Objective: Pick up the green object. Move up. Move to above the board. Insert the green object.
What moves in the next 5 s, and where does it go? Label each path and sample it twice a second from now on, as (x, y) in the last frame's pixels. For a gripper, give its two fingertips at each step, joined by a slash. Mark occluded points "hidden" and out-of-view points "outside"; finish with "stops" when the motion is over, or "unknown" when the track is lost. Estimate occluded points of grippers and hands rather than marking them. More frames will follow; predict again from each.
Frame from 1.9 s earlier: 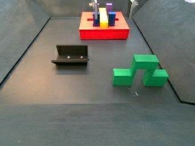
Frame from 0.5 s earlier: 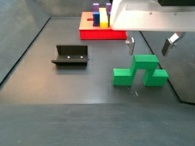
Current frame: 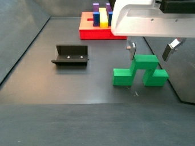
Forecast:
green arch-shaped block: (141, 71) (141, 71) (142, 71) (143, 71) (144, 69) (146, 70) (149, 65) (162, 35) (163, 9) hidden hidden
gripper: (131, 57)/(163, 59) (131, 64)/(161, 65) (130, 67)/(159, 68) (137, 66)/(150, 67) (138, 64)/(151, 65) (141, 66)/(154, 66) (142, 65)/(155, 65) (150, 39)/(167, 39) outside outside outside

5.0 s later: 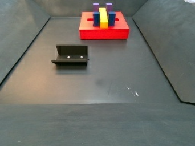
green arch-shaped block: hidden hidden hidden hidden hidden hidden (101, 2) (102, 3) (102, 5) (103, 5) (103, 7)
gripper: outside outside outside outside outside outside outside outside outside outside (98, 1)/(106, 1)

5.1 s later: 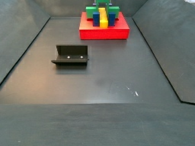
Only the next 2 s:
green arch-shaped block: (103, 8) (102, 11) (103, 11) (103, 15) (103, 18)
gripper: (98, 2)/(106, 2) (98, 4)/(106, 4) (98, 5)/(106, 5) (99, 10)/(106, 10) (99, 14)/(106, 14)

